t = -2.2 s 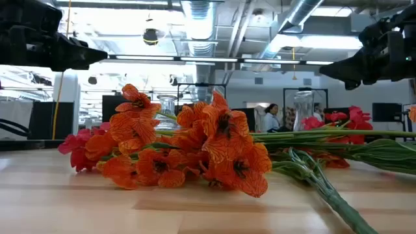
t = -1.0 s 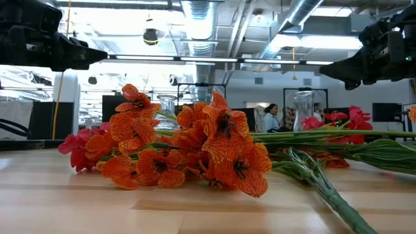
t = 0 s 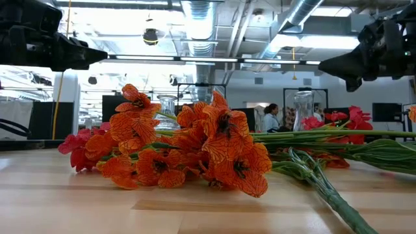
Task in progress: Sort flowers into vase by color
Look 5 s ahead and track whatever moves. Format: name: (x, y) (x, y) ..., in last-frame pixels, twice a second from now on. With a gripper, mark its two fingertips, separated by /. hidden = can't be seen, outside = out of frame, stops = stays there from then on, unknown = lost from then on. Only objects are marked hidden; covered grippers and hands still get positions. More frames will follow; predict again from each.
pink tulip: hidden hidden hidden hidden hidden hidden hidden hidden hidden (244, 48) (233, 38)
robot's right gripper: (319, 64)/(318, 68) (330, 17)/(321, 36) (308, 3)/(299, 25) (275, 21)/(269, 42) (257, 85)/(261, 99) (256, 124)/(261, 132) (258, 143)/(263, 148) (252, 141)/(256, 145) (251, 141)/(253, 143) (231, 63)/(232, 66) outside

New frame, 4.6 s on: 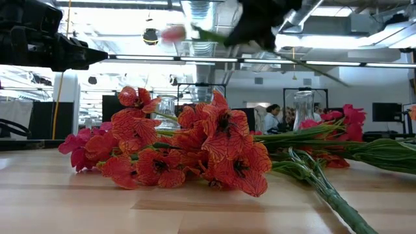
pink tulip: (244, 48) (230, 36) (224, 34) (222, 38) (220, 43) (218, 47) (216, 51) (210, 59) (203, 68) stops
robot's right gripper: (224, 41)/(225, 44) outside (222, 11)/(223, 13) (220, 27)/(220, 28) (217, 38)/(218, 39) (216, 44)/(217, 46) (215, 44)/(217, 47) (220, 43)/(224, 48) (233, 11)/(233, 20) (224, 5)/(224, 19) (176, 56)/(181, 66)

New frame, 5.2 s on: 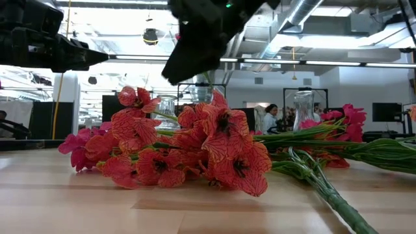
pink tulip: hidden hidden hidden hidden hidden (164, 67) (203, 49) (252, 26) (239, 27) (230, 33) (221, 40)
robot's right gripper: (165, 75)/(172, 83) (155, 114)/(164, 116) (158, 139)/(167, 138) (162, 140)/(168, 140) (167, 151)/(169, 150) (166, 109)/(167, 109) (191, 32)/(192, 34) outside (230, 7)/(231, 8) (214, 28)/(215, 29) (214, 35)/(215, 36)

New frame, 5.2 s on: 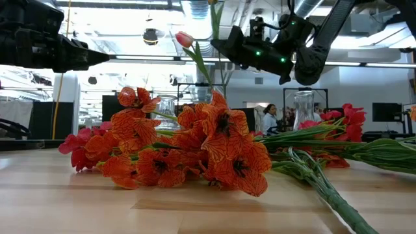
pink tulip: (218, 43) (217, 47) (217, 50) (215, 58) (213, 68) stops
robot's left gripper: (108, 59)/(108, 59) (108, 59)/(108, 59) (108, 59)/(108, 59) (108, 59)/(108, 59) (108, 59)/(108, 59) (107, 56)/(107, 56) (105, 19)/(105, 19) (143, 17)/(143, 17) (218, 23)/(217, 16) (274, 88)/(282, 79) (293, 123)/(304, 120)
robot's right gripper: (212, 41)/(213, 42) (211, 44)/(212, 45) (212, 45)/(214, 47) (210, 47)/(214, 51) (209, 53)/(214, 58) (236, 49)/(240, 54) (253, 19)/(253, 28) (253, 14)/(252, 24) (281, 26)/(275, 36) (300, 27)/(291, 39) (310, 23)/(298, 36)

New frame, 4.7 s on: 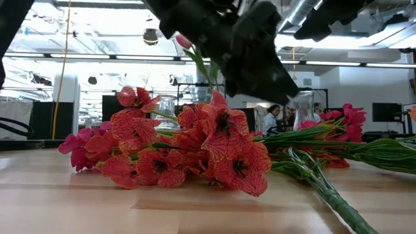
magenta flower bunch: (306, 131) (306, 131) (304, 132) (304, 133) (310, 134) (314, 135) (307, 100) (274, 50) (238, 14) (203, 10) (190, 12)
large orange flower bunch: (192, 146) (192, 146) (192, 146) (192, 146) (194, 146) (187, 145) (183, 143) stops
leafy orange flower bunch: (377, 151) (377, 151) (377, 152) (377, 152) (379, 152) (383, 154) (387, 138) (378, 138) (367, 148) stops
thick-stemmed orange flower bunch: (313, 175) (313, 175) (313, 176) (312, 176) (314, 176) (305, 176) stops
robot's left gripper: (289, 107)/(298, 100) (282, 129)/(293, 127) (277, 134)/(290, 131) (280, 152)/(294, 149) (290, 142)/(302, 139) (291, 145)/(291, 145) (290, 95)/(291, 95) (263, 43)/(263, 43) outside (207, 5)/(207, 5) outside
robot's right gripper: (305, 26)/(294, 39) (313, 24)/(300, 37) (314, 24)/(300, 38) (314, 24)/(300, 38) (314, 25)/(300, 38) (314, 25)/(300, 38) (312, 16)/(301, 28) outside outside outside/(301, 4) outside/(299, 5)

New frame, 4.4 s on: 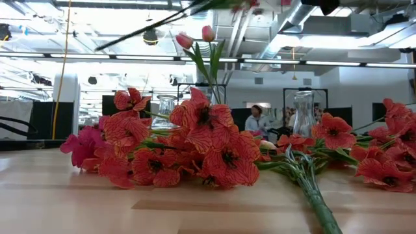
magenta flower bunch: (205, 9) (193, 11) (180, 13) (168, 16) (175, 24) (178, 30) (180, 38) (183, 51) (179, 55) (165, 52) (155, 52)
robot's left gripper: (212, 1)/(212, 1) outside outside (167, 3)/(167, 3) (174, 17)/(174, 17) (176, 24)/(176, 24) (177, 25)/(177, 25) (173, 26)/(177, 21) (163, 18)/(168, 13) (147, 16)/(150, 9) (141, 21)/(146, 15)
robot's right gripper: outside/(301, 3) outside/(300, 5) outside/(299, 4) outside/(299, 4) outside/(299, 4) outside/(299, 4) outside/(299, 4) outside/(299, 4) outside/(299, 4) (301, 20)/(289, 26) (299, 45)/(286, 49)

